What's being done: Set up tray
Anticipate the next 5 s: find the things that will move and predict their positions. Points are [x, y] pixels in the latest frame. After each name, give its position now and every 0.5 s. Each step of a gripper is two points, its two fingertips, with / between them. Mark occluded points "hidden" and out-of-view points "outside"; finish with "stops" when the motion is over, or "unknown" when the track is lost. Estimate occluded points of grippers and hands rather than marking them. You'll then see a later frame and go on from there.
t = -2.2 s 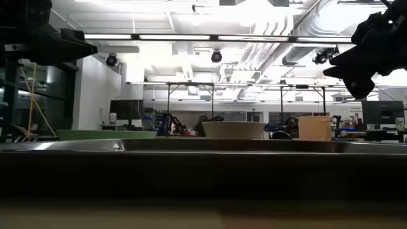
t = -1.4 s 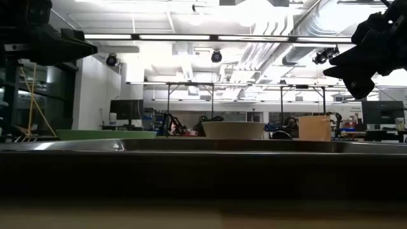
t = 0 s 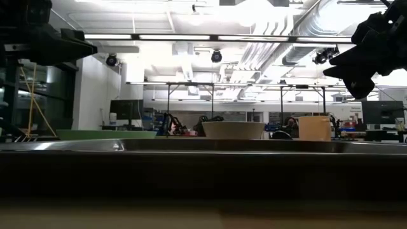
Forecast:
robot's right gripper: [329, 65]/[326, 72] [329, 65]/[326, 72] [329, 65]/[326, 72] [329, 63]/[325, 70] [327, 62]/[324, 70] [327, 62]/[324, 70] [327, 62]/[324, 69] [326, 62]/[323, 70] [322, 62]/[320, 69] [316, 52]/[316, 58] [328, 41]/[329, 44]

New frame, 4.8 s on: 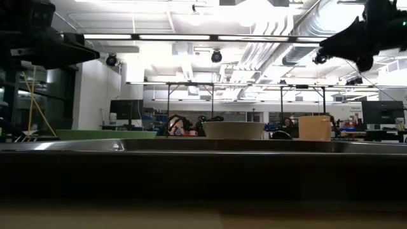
robot's right gripper: [320, 44]/[320, 49] [328, 34]/[330, 37] [311, 33]/[313, 34] [305, 29]/[308, 30] [309, 51]/[312, 51] [313, 62]/[316, 62] [316, 72]/[320, 73] [317, 94]/[322, 95] [315, 98]/[320, 98] [316, 103]/[322, 103] [316, 105]/[322, 105]

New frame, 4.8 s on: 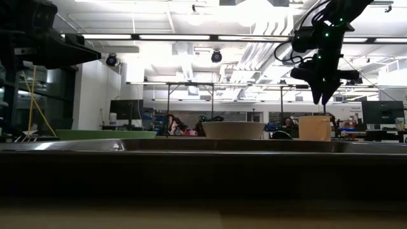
robot's right gripper: [317, 105]/[322, 105] [316, 105]/[322, 105] [316, 105]/[322, 105] [317, 106]/[324, 106] [322, 108]/[328, 107] [324, 113]/[330, 111] [322, 112]/[328, 111] [323, 114]/[330, 112] [326, 118]/[332, 116] [328, 127]/[334, 125] [327, 127]/[331, 126]

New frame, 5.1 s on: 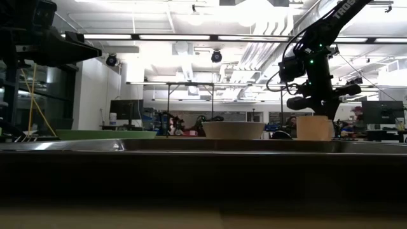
peach plastic mug: [314, 130] [313, 130] [313, 128] [313, 120] [313, 111] [311, 106] [301, 93] [284, 65] [269, 42] [261, 34] [253, 26]
robot's left gripper: [102, 53]/[97, 54] [101, 53]/[97, 54] [101, 53]/[97, 54] [102, 53]/[97, 54] [102, 53]/[97, 54] [102, 53]/[97, 54] [102, 53]/[97, 54] [103, 54]/[98, 55] [103, 54]/[98, 55] [103, 54]/[98, 55] [106, 46]/[102, 46]
robot's right gripper: [328, 127]/[330, 126] [327, 126]/[328, 126] [325, 123]/[325, 122] [324, 112]/[324, 112] [327, 105]/[327, 105] [320, 102]/[320, 102] [309, 90]/[309, 90] [298, 54]/[298, 54] [275, 44]/[275, 44] [264, 36]/[264, 36] [265, 26]/[265, 26]

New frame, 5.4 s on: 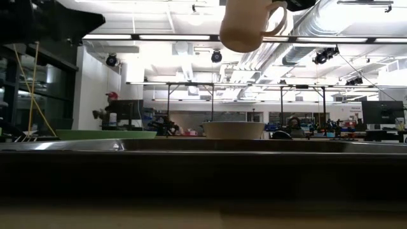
peach plastic mug: [247, 20] [233, 27] [220, 34] [226, 39] [232, 48] [235, 73] [228, 84] [223, 101] [219, 117] [214, 120] [211, 122]
robot's left gripper: [105, 20]/[103, 17] [101, 4]/outside [118, 3]/outside outside outside [141, 4]/outside [126, 27]/[121, 21] [101, 45]/[96, 40] [96, 50]/[91, 45] [94, 53]/[89, 48] [94, 53]/[89, 48]
robot's right gripper: [259, 26]/[259, 26] [244, 24]/[244, 24] [233, 42]/[233, 42] [237, 46]/[237, 46] [240, 51]/[240, 51] [240, 75]/[240, 75] [238, 83]/[238, 83] [229, 98]/[229, 98] [224, 111]/[224, 111] [219, 111]/[219, 111] [217, 112]/[217, 112]

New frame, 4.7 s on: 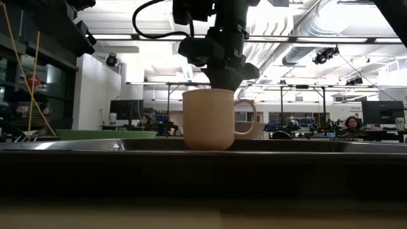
robot's left gripper: [94, 53]/[89, 48] [94, 53]/[89, 48] [94, 53]/[89, 48] [95, 53]/[90, 48] [96, 53]/[91, 49] [97, 54]/[92, 49] [109, 39]/[104, 34] [133, 31]/[129, 25] [147, 26]/[143, 21] stops
robot's right gripper: [219, 111]/[219, 111] [217, 120]/[217, 120] [217, 121]/[217, 121] [218, 120]/[219, 120] [214, 119]/[220, 120] [215, 111]/[220, 113] [209, 80]/[214, 84] [221, 82]/[225, 84] [242, 64]/[246, 65] [264, 10]/[267, 12] [272, 1]/[274, 3]

